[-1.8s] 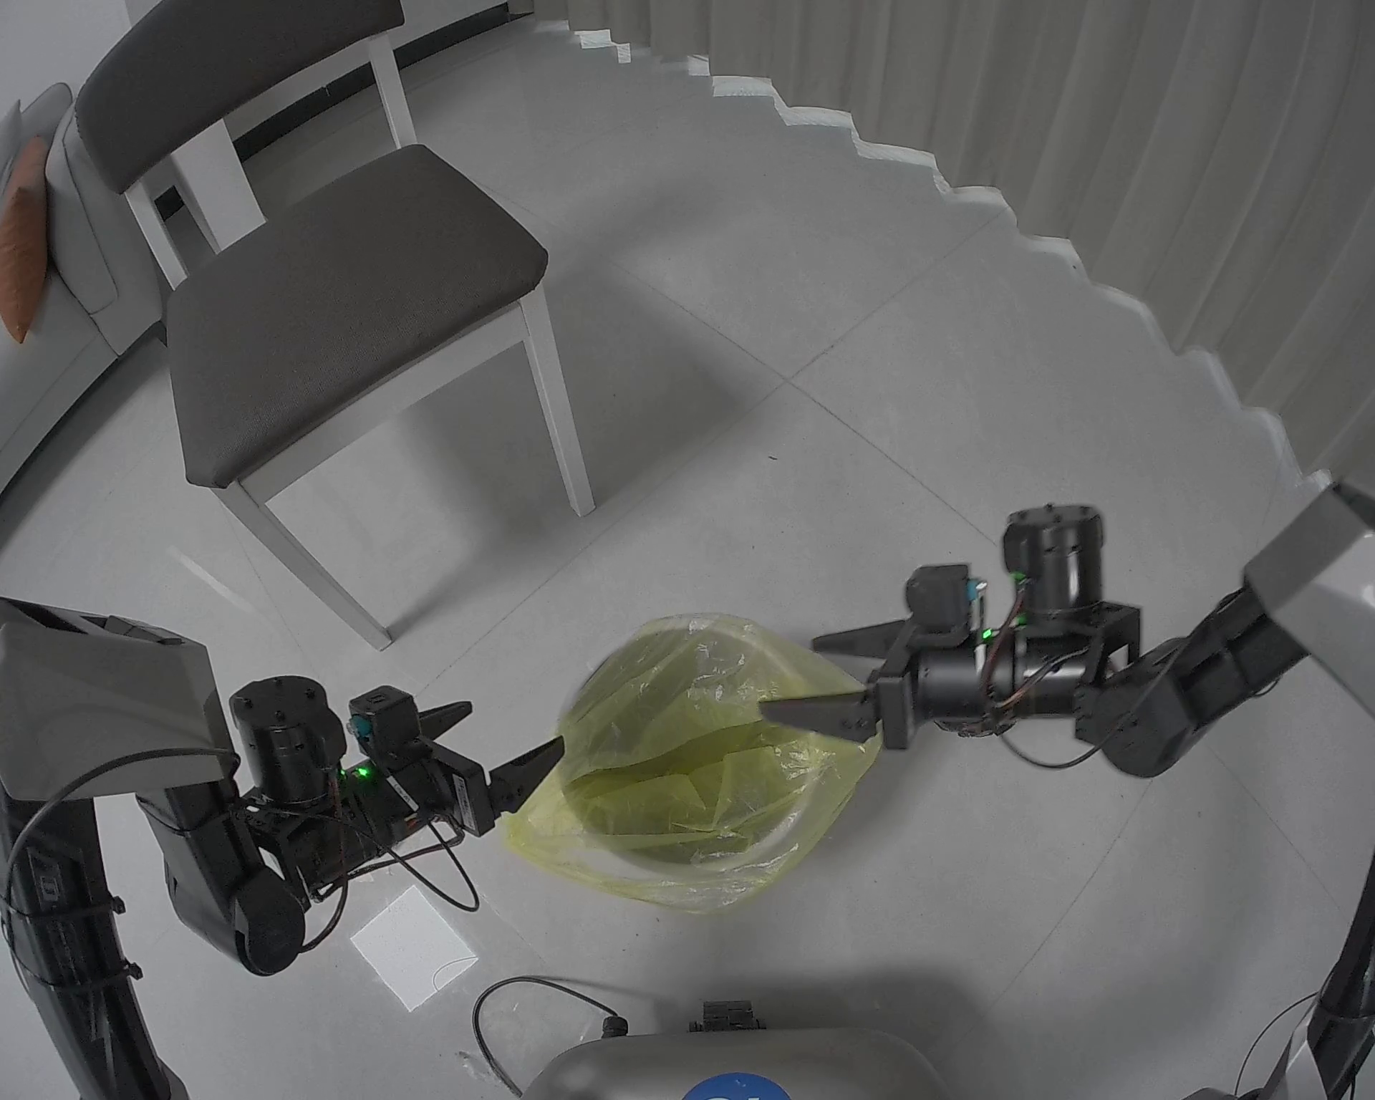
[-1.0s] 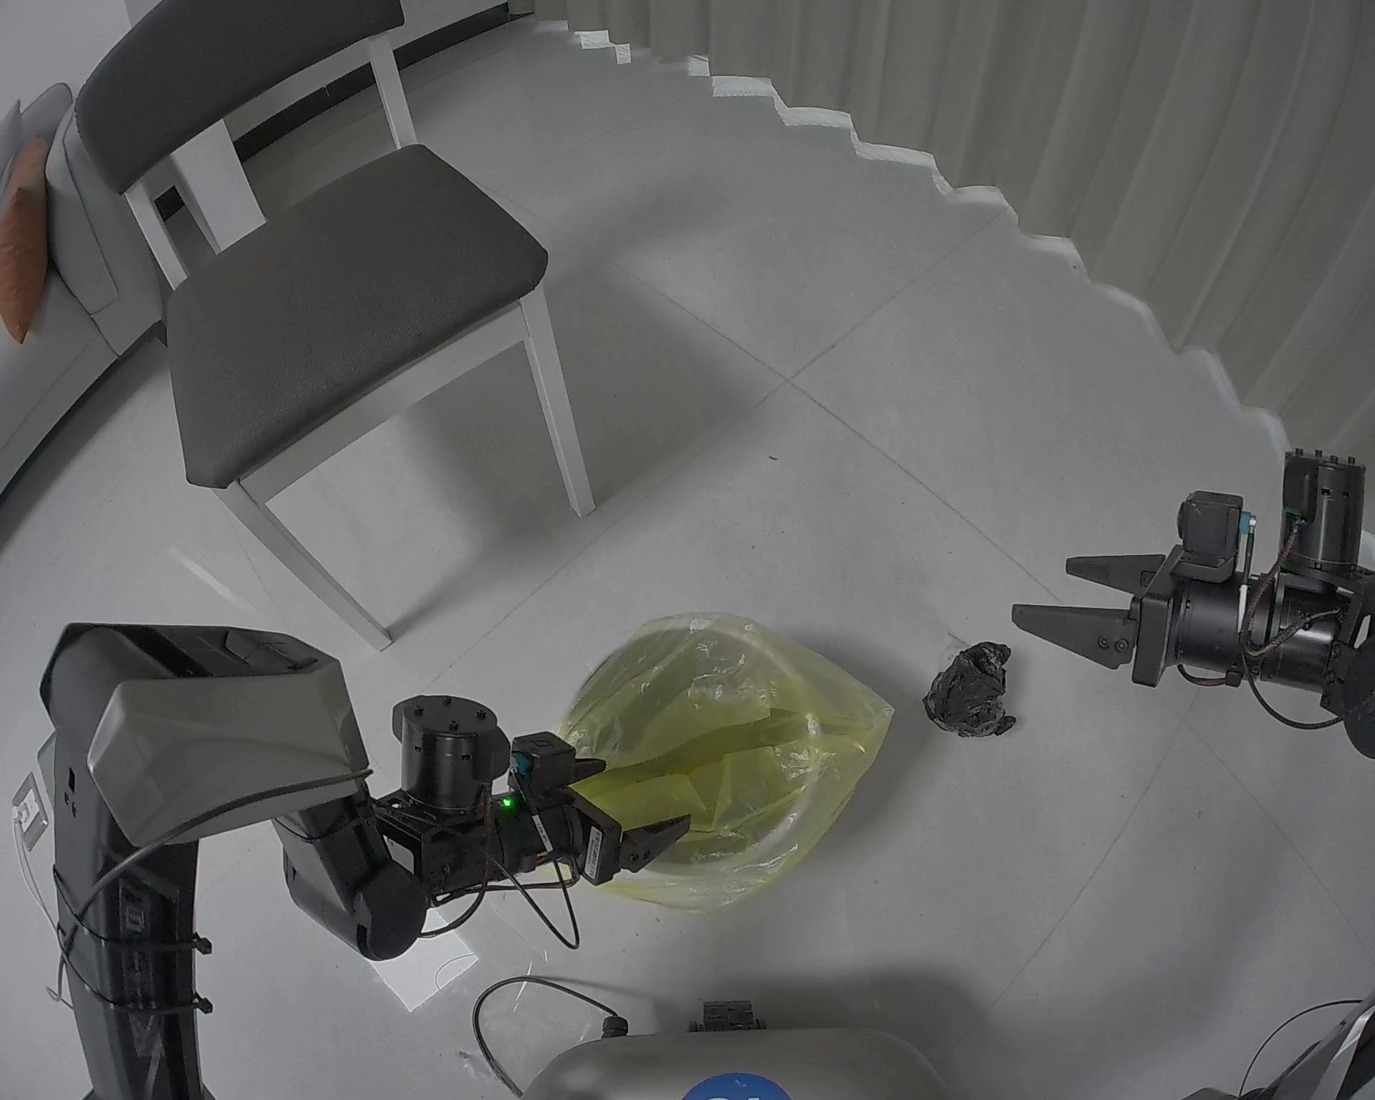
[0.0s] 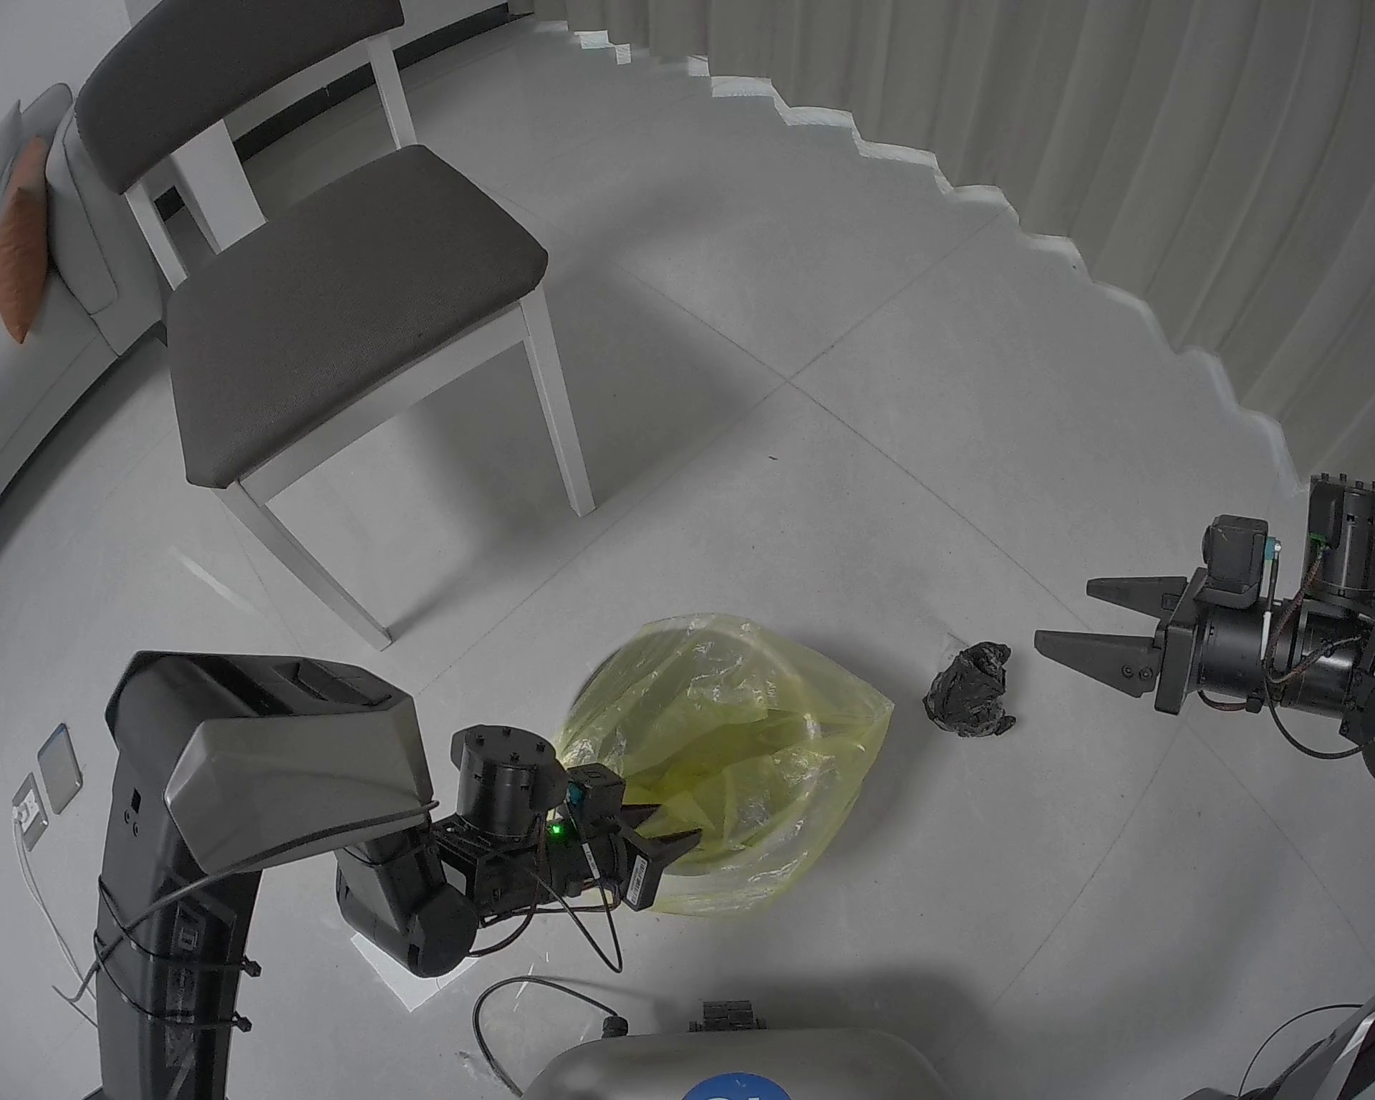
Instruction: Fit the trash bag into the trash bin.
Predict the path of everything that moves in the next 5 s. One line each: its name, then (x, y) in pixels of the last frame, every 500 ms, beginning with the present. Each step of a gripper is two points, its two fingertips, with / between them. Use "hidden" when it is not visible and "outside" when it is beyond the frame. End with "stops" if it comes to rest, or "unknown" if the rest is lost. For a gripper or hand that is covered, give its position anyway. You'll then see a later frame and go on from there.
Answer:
robot's left gripper: (669, 819)/(698, 841) (674, 865)/(677, 868) (688, 899)/(692, 903) (647, 841)/(728, 902) (597, 821)/(690, 876) (573, 759)/(677, 808) (528, 688)/(636, 742) (552, 651)/(652, 716) (558, 682)/(650, 749) (570, 697)/(660, 765) (584, 704)/(671, 771)
robot's right gripper: (1047, 626)/(1096, 581) (1045, 630)/(1094, 585) (1044, 638)/(1093, 592) (1045, 636)/(1092, 589) (1059, 625)/(1105, 578) (1130, 609)/(1171, 573) (1156, 598)/(1194, 559) (1163, 607)/(1199, 564) (1160, 609)/(1196, 566) (1158, 615)/(1194, 571) (1149, 627)/(1186, 581)

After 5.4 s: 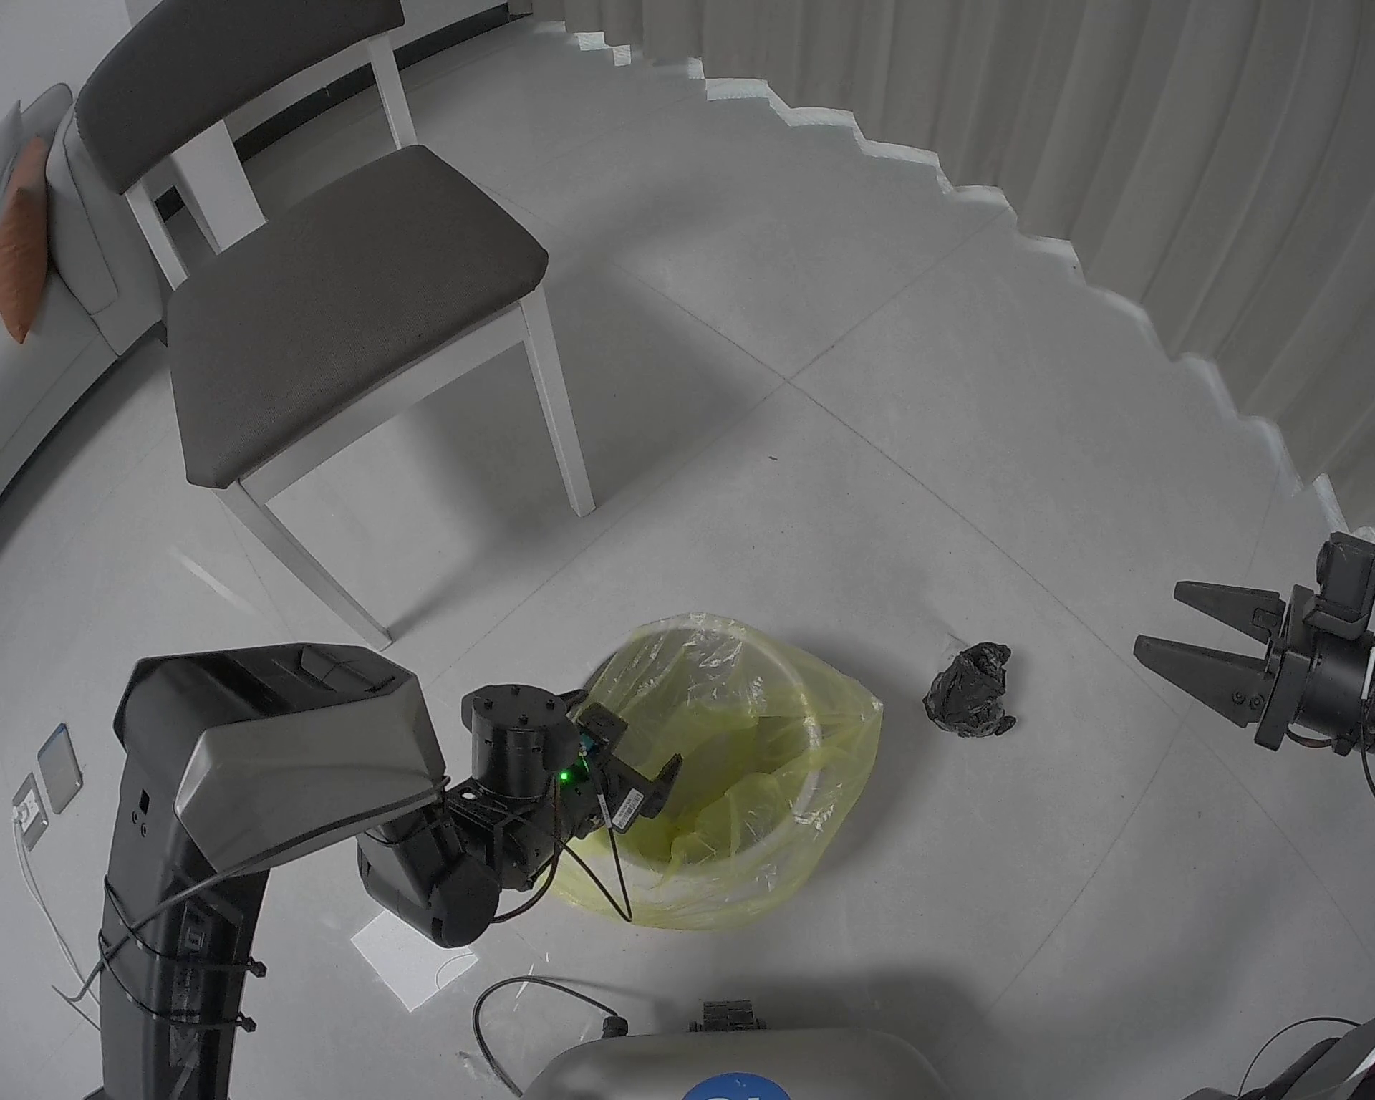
yellow translucent trash bag: (702, 773) (700, 771) (700, 773) (697, 763) (691, 742) (685, 728) (683, 726) (686, 730) (699, 738) stops
robot's left gripper: (590, 701)/(676, 766) (585, 695)/(670, 759) (615, 713)/(649, 738) (618, 704)/(622, 707) (596, 667)/(601, 670) (573, 643)/(577, 645) (579, 646)/(583, 648) (579, 651)/(584, 652) (523, 627)/(616, 654) (504, 634)/(597, 658) (521, 644)/(611, 666)
robot's right gripper: (1148, 630)/(1185, 584) (1147, 633)/(1184, 586) (1146, 636)/(1183, 589) (1146, 636)/(1183, 589) (1143, 643)/(1180, 595) (1135, 651)/(1175, 602) (1131, 655)/(1171, 606) (1131, 652)/(1171, 605) (1131, 647)/(1172, 602) (1129, 645)/(1171, 603) (1146, 644)/(1183, 611)

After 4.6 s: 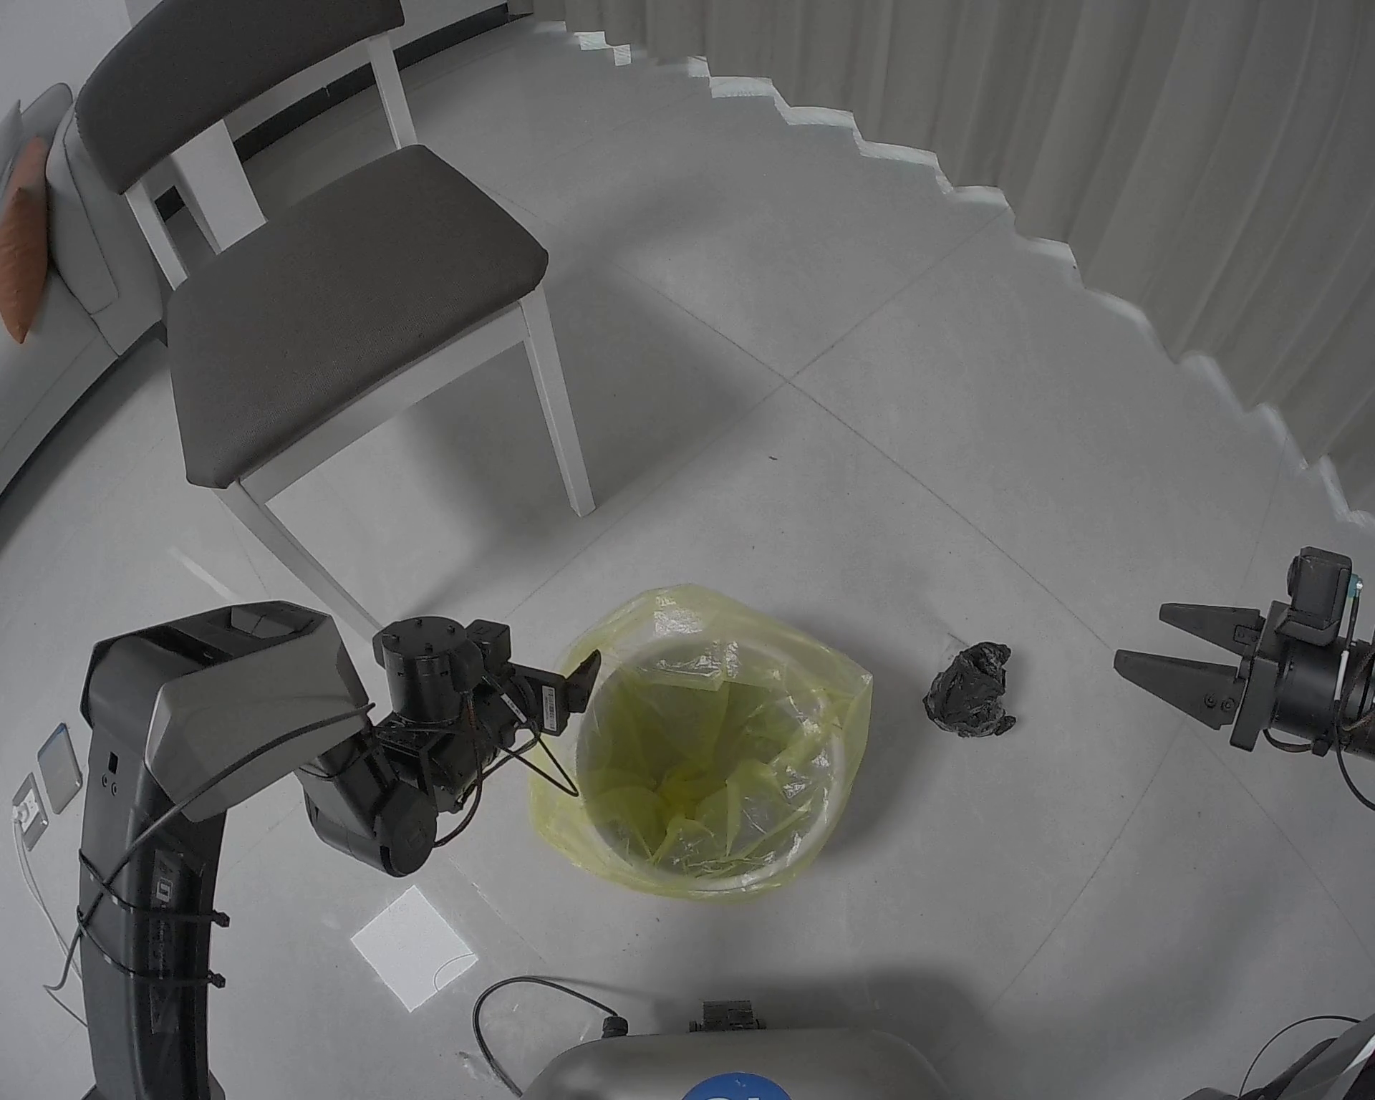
robot's left gripper: (506, 639)/(599, 663) (516, 645)/(606, 666) (519, 666)/(605, 683) (527, 698)/(612, 711) (527, 705)/(610, 710) (495, 703)/(567, 691) (475, 684)/(564, 694) (486, 647)/(587, 659) (486, 653)/(592, 667) stops
robot's right gripper: (1128, 645)/(1170, 606) (1148, 644)/(1185, 611) (1148, 654)/(1186, 620) (1148, 654)/(1186, 620) (1148, 653)/(1186, 620) (1145, 654)/(1183, 622) (1113, 597)/(1155, 572) (988, 538)/(1053, 529) (850, 610)/(919, 593) (812, 667)/(881, 647) (811, 687)/(879, 666)

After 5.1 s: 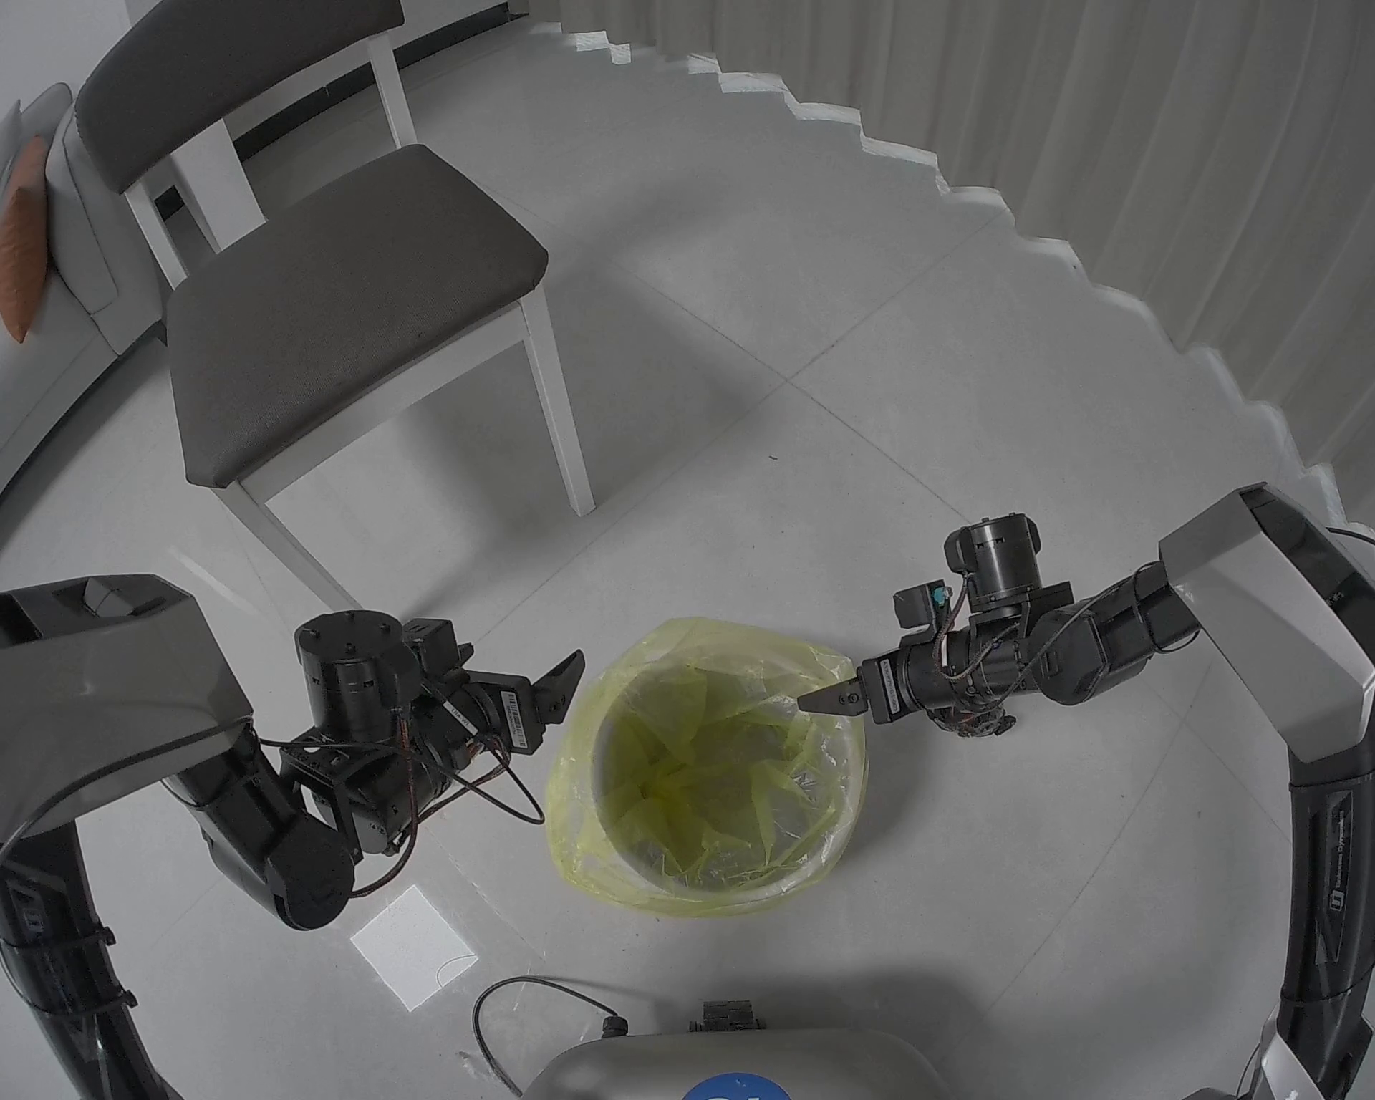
robot's left gripper: (474, 656)/(580, 669) (476, 660)/(581, 672) (477, 668)/(582, 680) (477, 666)/(581, 678) (468, 667)/(572, 679) (466, 669)/(569, 680) (475, 685)/(578, 700) (544, 712)/(647, 734) (621, 778)/(721, 814) (663, 800)/(760, 841) (660, 793)/(754, 834)
robot's right gripper: (812, 689)/(878, 667) (849, 675)/(852, 674) (858, 676)/(861, 676) (849, 694)/(852, 693) (843, 699)/(846, 698) (841, 709)/(844, 707) (837, 708)/(862, 701) (849, 698)/(913, 681) (917, 666)/(981, 653) (975, 628)/(1039, 616) (978, 611)/(1042, 601)

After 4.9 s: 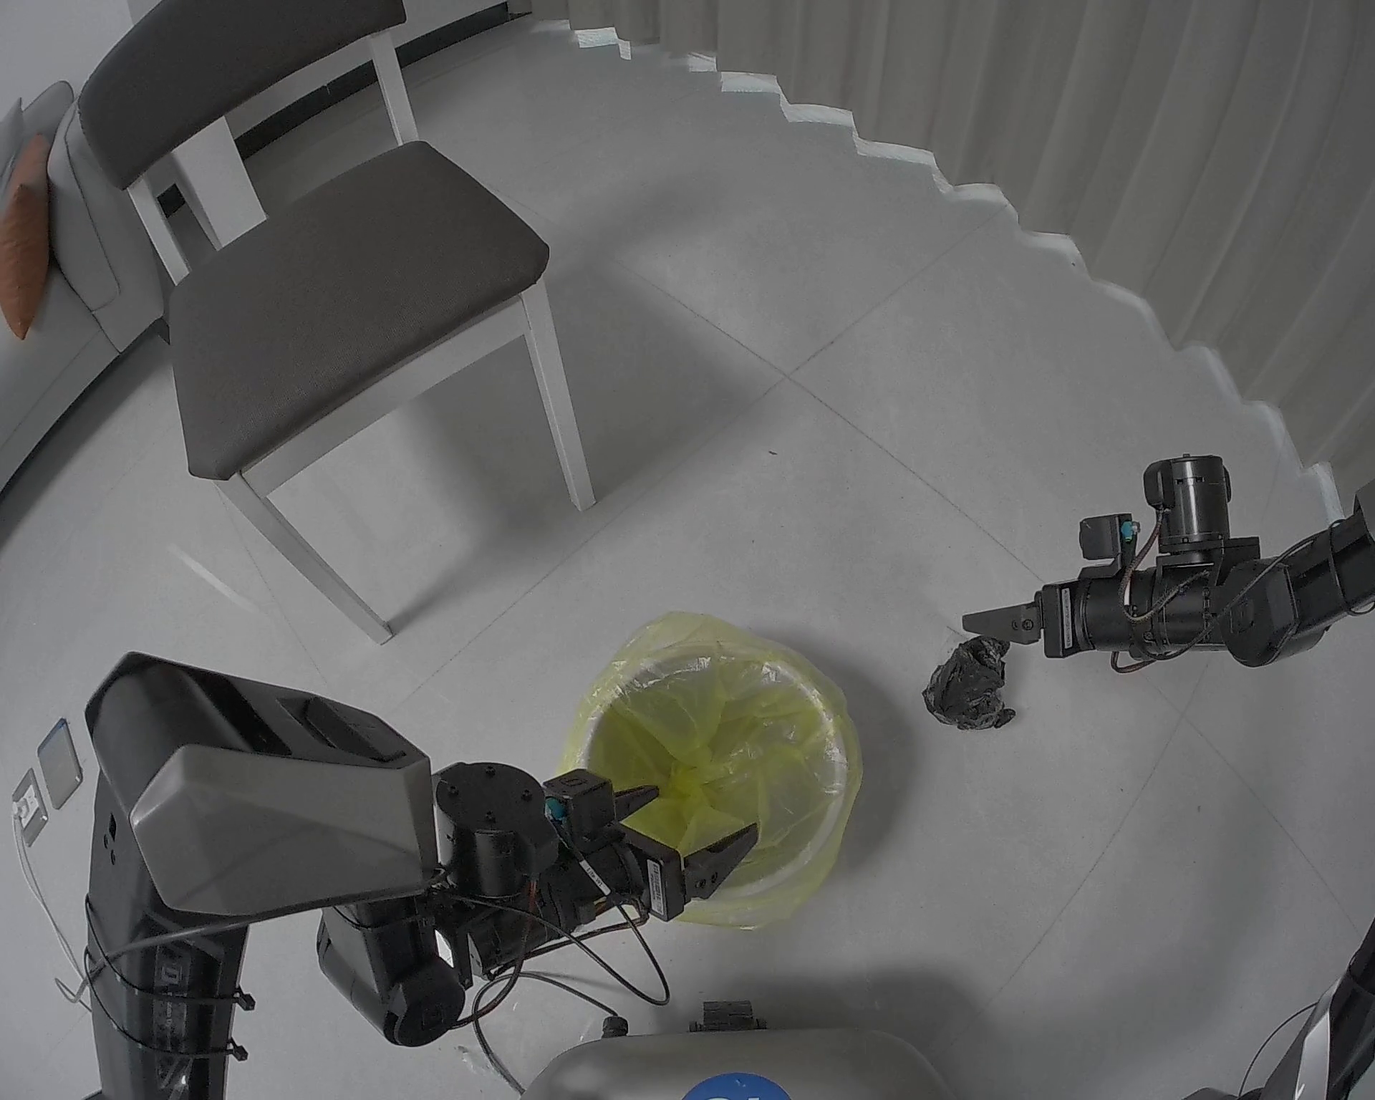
yellow translucent trash bag: (711, 769) (712, 753) stops
round white trash bin: (715, 771) (716, 755) (717, 738) stops
robot's left gripper: (659, 799)/(754, 841) (689, 759)/(783, 792) (710, 749)/(801, 778) (758, 772)/(783, 782) (772, 798)/(777, 800) (787, 841)/(792, 843) (795, 889)/(800, 891) (801, 890)/(805, 893) (767, 806)/(800, 819) (760, 786)/(854, 818) (778, 802)/(869, 838)
robot's right gripper: (977, 612)/(1041, 602) (979, 602)/(1043, 591) (985, 594)/(1049, 583) (994, 591)/(1058, 580) (1002, 592)/(1065, 582) (1015, 590)/(1078, 580) (1019, 588)/(1081, 579) (1023, 586)/(1086, 578) stops

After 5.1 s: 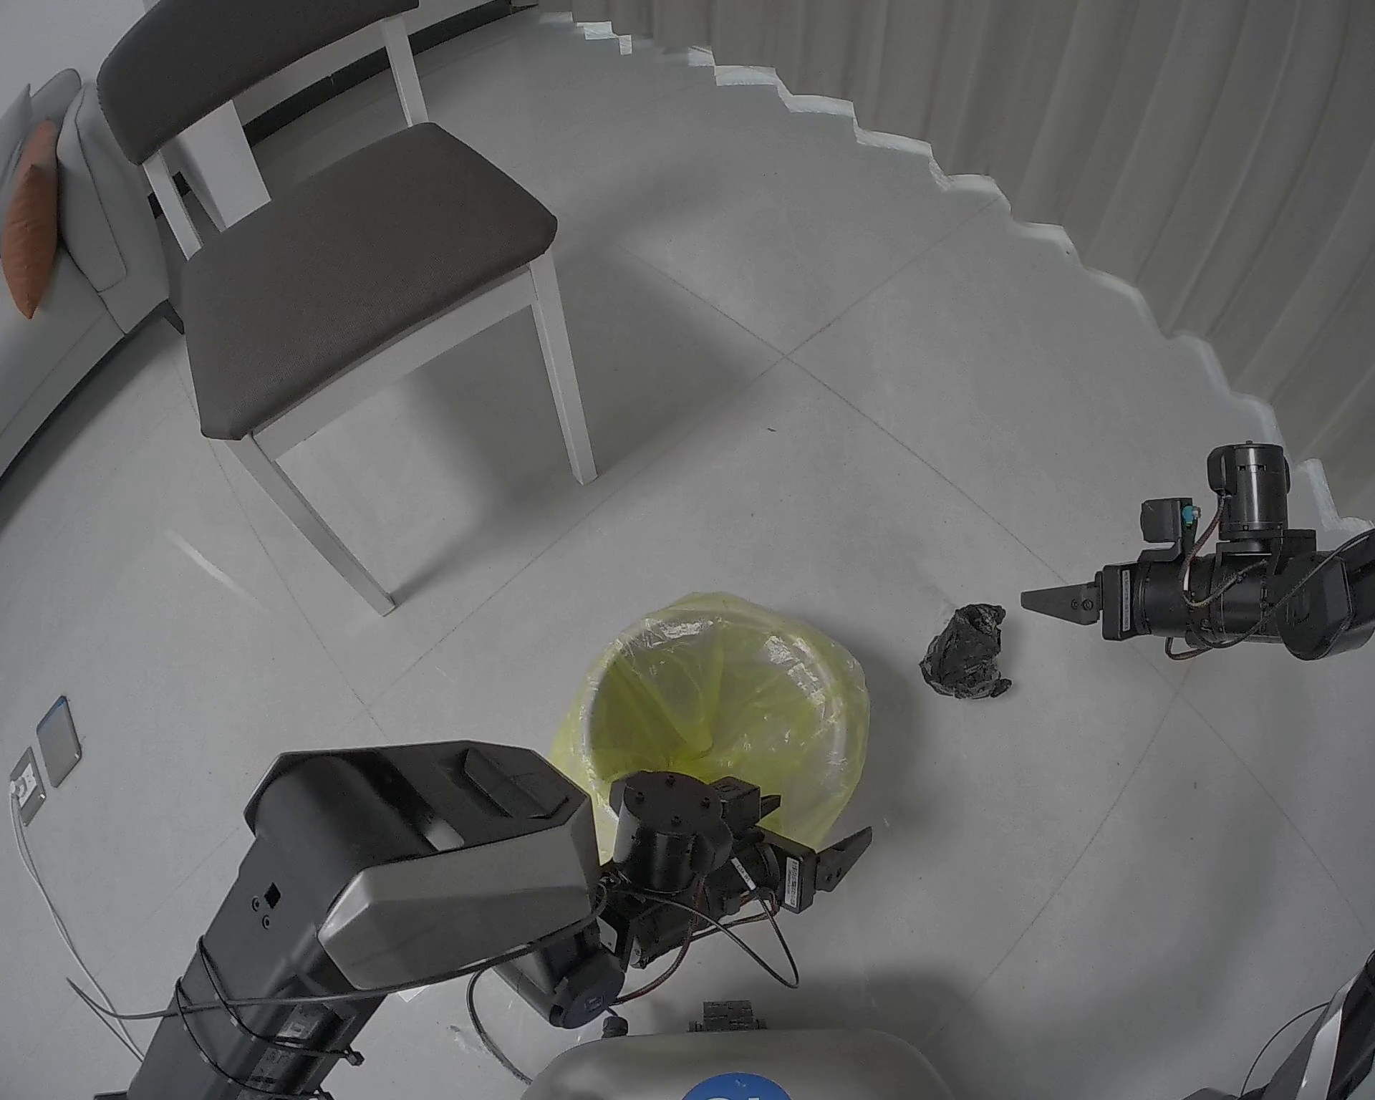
robot's left gripper: (785, 807)/(869, 842) (847, 839)/(852, 841) (832, 815)/(837, 816) (716, 769)/(810, 799) (694, 790)/(786, 826) (711, 830)/(802, 871) (729, 855)/(819, 900) (713, 790)/(813, 835) (693, 745)/(801, 790) (649, 709)/(766, 747) (613, 687)/(732, 719)
robot's right gripper: (1034, 590)/(1097, 583) (1037, 587)/(1098, 580) (1042, 583)/(1101, 576) (1042, 582)/(1102, 575) (1044, 582)/(1103, 575) (1044, 584)/(1104, 577) (1049, 579)/(1109, 572) (1053, 560)/(1113, 554) (1027, 546)/(1086, 543) (1000, 577)/(1058, 565) (983, 636)/(1039, 617)

